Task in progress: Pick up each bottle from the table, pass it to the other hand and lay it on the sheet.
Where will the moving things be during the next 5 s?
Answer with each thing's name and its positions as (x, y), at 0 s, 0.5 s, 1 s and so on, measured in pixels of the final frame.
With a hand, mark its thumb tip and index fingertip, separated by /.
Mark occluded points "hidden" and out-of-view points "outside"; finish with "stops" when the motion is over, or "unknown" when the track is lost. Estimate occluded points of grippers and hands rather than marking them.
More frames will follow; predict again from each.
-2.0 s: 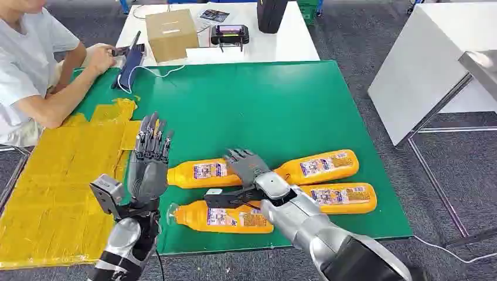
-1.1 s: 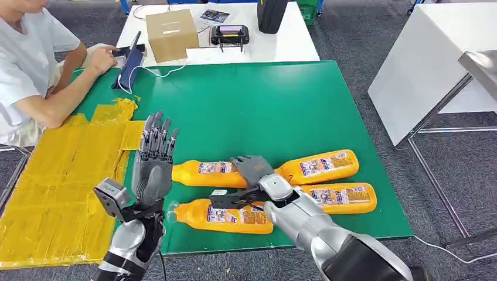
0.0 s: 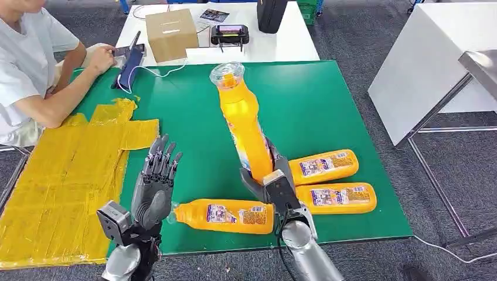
orange detergent bottle: (245, 125) (180, 161) (169, 174) (164, 177) (162, 172) (160, 159) (154, 148) (141, 149) (120, 164) (115, 164) (115, 161)
left robot hand: (162, 193)/(181, 153) (166, 187)/(180, 151) (165, 187)/(181, 151) (163, 184)/(176, 154) (166, 180)/(169, 153) (174, 171)/(158, 142) (176, 160)/(163, 128) (168, 158)/(164, 126) (151, 172)/(146, 145) (148, 171)/(141, 144) (156, 161)/(146, 120)
right robot hand: (241, 170)/(263, 137) (203, 199)/(213, 158) (193, 208)/(199, 167) (189, 211)/(192, 171) (192, 212)/(199, 167) (203, 213)/(219, 155) (212, 213)/(232, 149) (211, 220)/(226, 156) (197, 238)/(199, 176) (198, 240)/(195, 181) (210, 237)/(203, 184)

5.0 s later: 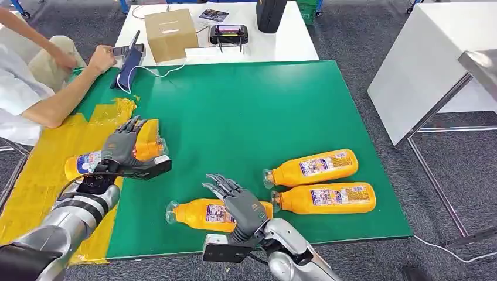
orange detergent bottle: (115, 161) (115, 161) (115, 162) (115, 162) (115, 162) (132, 119) (150, 75) (153, 67) stops
orange detergent bottle: (222, 216) (221, 217) (221, 218) (222, 213) (225, 204) (235, 187) (246, 170) (232, 172) (199, 184) (182, 188) (177, 187)
left robot hand: (156, 161)/(146, 120) (160, 153)/(141, 110) (163, 145)/(136, 100) (164, 150)/(132, 99) (163, 163)/(128, 104) (170, 174)/(142, 113) (178, 185)/(156, 122) (180, 195)/(178, 134) (178, 203)/(189, 139) (174, 201)/(185, 144) (175, 199)/(186, 159)
right robot hand: (210, 237)/(203, 184) (220, 236)/(212, 187) (231, 236)/(222, 190) (235, 231)/(227, 190) (235, 224)/(228, 188) (241, 212)/(246, 174) (247, 200)/(265, 160) (237, 202)/(254, 160) (214, 215)/(220, 168) (199, 219)/(202, 172) (194, 218)/(197, 172)
person's right hand: (107, 50)/(113, 48) (108, 50)/(113, 48) (108, 50)/(114, 49) (107, 89)/(110, 97) (103, 152)/(104, 177) (115, 119)/(122, 137) (127, 86)/(140, 98) (87, 70)/(93, 77) stops
person's left hand: (76, 62)/(71, 71) (47, 54)/(46, 62) (18, 45)/(20, 54) (7, 43)/(10, 51) (7, 45)/(11, 53) outside outside (45, 55)/(48, 66) (49, 46)/(53, 55) (53, 37)/(58, 44) (53, 41)/(58, 48)

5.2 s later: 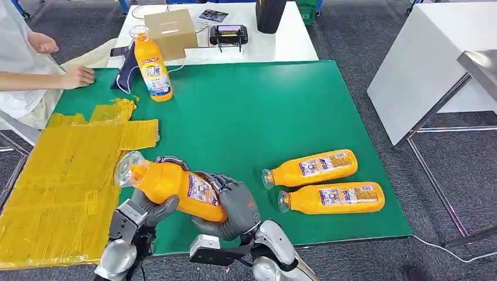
orange detergent bottle: (175, 187) (176, 180) (169, 164) (145, 159) (114, 165) (108, 167) stops
smartphone: (124, 50) (124, 50) (121, 50) (111, 46) (97, 46) (89, 61) (92, 61) (90, 61) (88, 62) stops
left robot hand: (175, 198)/(186, 165) (186, 191)/(187, 159) (194, 176)/(184, 144) (173, 167)/(168, 137) (146, 173)/(142, 143) (147, 168)/(138, 136) (153, 156)/(137, 120) (144, 153)/(107, 109) (148, 172)/(124, 127) (151, 190)/(141, 146) (153, 195)/(150, 152)
right robot hand: (193, 218)/(195, 172) (203, 212)/(218, 160) (230, 195)/(269, 141) (244, 186)/(292, 132) (245, 183)/(295, 128) (246, 182)/(294, 127) (250, 184)/(289, 131) (270, 186)/(280, 137) (293, 180)/(303, 132) (317, 174)/(326, 128) (323, 173)/(329, 131)
person's right hand: (89, 70)/(95, 75) (96, 64)/(103, 65) (105, 54)/(115, 50) (101, 53)/(112, 52) (91, 53)/(99, 56) (78, 63)/(88, 63) (80, 58)/(90, 63) (78, 59)/(88, 63) outside outside outside
person's left hand: (53, 42)/(58, 50) (49, 45)/(54, 53) (47, 45)/(52, 54) (47, 45)/(52, 54) (47, 45)/(51, 54) stops

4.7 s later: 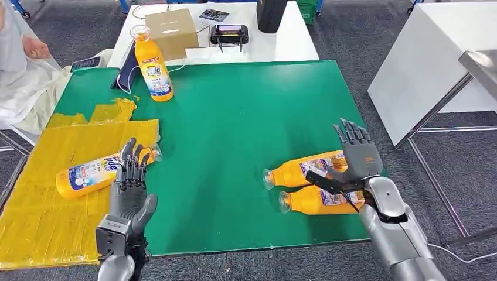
orange detergent bottle: (107, 171) (107, 171) (107, 171) (96, 162) (82, 128) (79, 68) (96, 72) (90, 68) stops
orange detergent bottle: (313, 168) (312, 168) (311, 168) (312, 163) (302, 149) (294, 125) (291, 126) (198, 178) (203, 179) (207, 180) (211, 179)
left robot hand: (153, 197)/(148, 154) (154, 194)/(151, 151) (155, 191)/(153, 148) (159, 189)/(157, 147) (173, 190)/(169, 147) (206, 196)/(192, 134) (212, 191)/(201, 129) (206, 182)/(195, 121) (214, 184)/(208, 133) (221, 187)/(221, 144) (225, 186)/(224, 158)
right robot hand: (326, 172)/(335, 126) (321, 175)/(325, 135) (317, 178)/(315, 144) (318, 177)/(316, 146) (307, 166)/(310, 135) (290, 148)/(312, 114) (275, 151)/(313, 130) (203, 207)/(215, 172) (209, 207)/(221, 170) (215, 207)/(227, 169) (217, 206)/(231, 168)
person's right hand: outside outside (73, 149)/(61, 163) (72, 134)/(62, 158) (74, 112)/(78, 136) (88, 87)/(110, 100) (95, 88)/(116, 101) (72, 74)/(81, 85) (44, 42)/(45, 43) (16, 9)/(9, 2) (16, 11)/(10, 2)

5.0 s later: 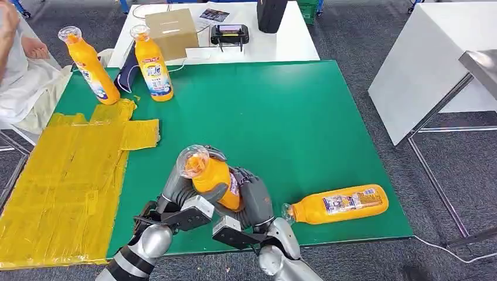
orange detergent bottle: (211, 179) (211, 178) (192, 164) (173, 151) (153, 143) (132, 157) (114, 169) (111, 173) stops
left robot hand: (225, 186)/(224, 158) (224, 183)/(226, 157) (209, 170)/(204, 143) (193, 158)/(182, 130) (178, 150)/(163, 122) (164, 165)/(156, 137) (153, 175)/(150, 145) (154, 166)/(145, 132) (152, 163)/(124, 120) (148, 184)/(114, 133) (146, 206)/(119, 150)
right robot hand: (217, 206)/(231, 168) (216, 206)/(230, 164) (222, 201)/(247, 151) (228, 195)/(265, 139) (232, 190)/(278, 128) (230, 192)/(275, 125) (229, 194)/(268, 125) (231, 201)/(247, 139) (250, 217)/(249, 163) (291, 240)/(287, 189) (324, 246)/(326, 197)
person's right hand: (16, 11)/(10, 2) (15, 11)/(9, 2) (34, 32)/(32, 25) (53, 54)/(56, 48) (68, 70)/(75, 66) (68, 70)/(75, 65) (68, 69)/(74, 64) (67, 71)/(72, 68) (67, 71)/(73, 68) stops

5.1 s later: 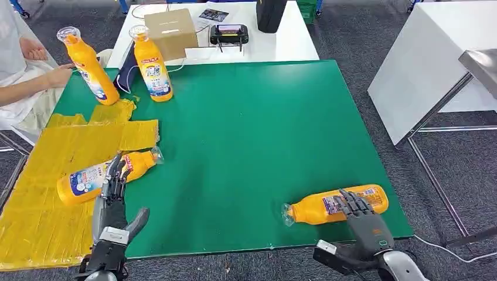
orange detergent bottle: (109, 175) (109, 175) (109, 175) (109, 175) (109, 175) (81, 147) (44, 102) (53, 86) (57, 80) stops
orange detergent bottle: (337, 205) (337, 205) (342, 200) (339, 196) (346, 202) (338, 206) (303, 184) (287, 156) (242, 155) (206, 165) (200, 168)
left robot hand: (146, 210)/(120, 153) (147, 210)/(121, 154) (150, 206)/(126, 153) (152, 203)/(129, 151) (161, 203)/(140, 149) (174, 206)/(155, 149) (177, 205)/(159, 147) (187, 202)/(170, 143) (189, 197)/(173, 139) (192, 199)/(173, 144) (203, 211)/(186, 159)
right robot hand: (330, 247)/(334, 198) (346, 241)/(354, 194) (353, 224)/(360, 182) (349, 215)/(358, 170) (360, 220)/(364, 179) (358, 224)/(358, 188) (317, 206)/(328, 171) (284, 182)/(311, 157) (239, 186)/(266, 158) (212, 200)/(232, 166) (208, 203)/(227, 170)
person's right hand: (68, 69)/(75, 65) (68, 69)/(75, 65) (68, 69)/(75, 66) (68, 68)/(75, 66) (69, 117)/(68, 128) (72, 138)/(72, 154) (46, 98)/(61, 115) (34, 82)/(42, 91) (47, 74)/(57, 71) (59, 73)/(73, 66) (59, 73)/(73, 67)

